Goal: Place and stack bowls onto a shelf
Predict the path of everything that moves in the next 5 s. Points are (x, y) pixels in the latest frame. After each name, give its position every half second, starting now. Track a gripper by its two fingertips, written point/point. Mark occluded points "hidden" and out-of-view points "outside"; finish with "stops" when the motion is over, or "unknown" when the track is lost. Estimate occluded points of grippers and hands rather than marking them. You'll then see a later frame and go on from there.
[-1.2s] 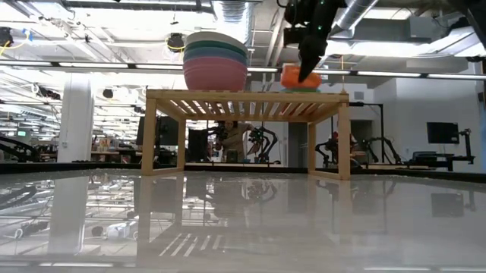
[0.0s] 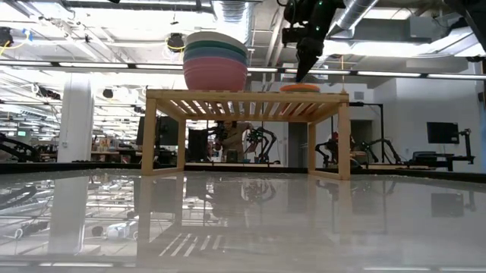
robot's left gripper: outside outside outside outside outside outside outside (98, 9)/outside (102, 30)/outside (104, 31)/outside (108, 33)/outside
robot's right gripper: (297, 83)/(296, 83) (290, 8)/(290, 9) outside outside outside outside outside outside outside/(413, 3) outside outside/(410, 14)

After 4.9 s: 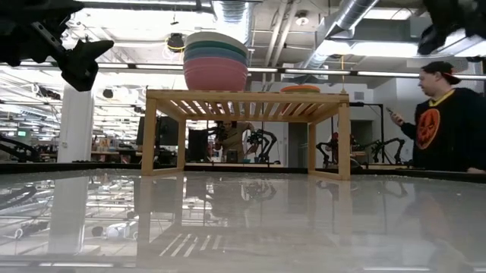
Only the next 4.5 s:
robot's left gripper: (108, 32)/outside (112, 49)/(90, 17) (116, 47)/(97, 16) (120, 59)/(110, 34) (117, 56)/(103, 26) (90, 46)/(54, 4) stops
robot's right gripper: outside (401, 41)/(389, 52) (397, 49)/(385, 60) (395, 65)/(383, 74) (391, 68)/(381, 77) stops

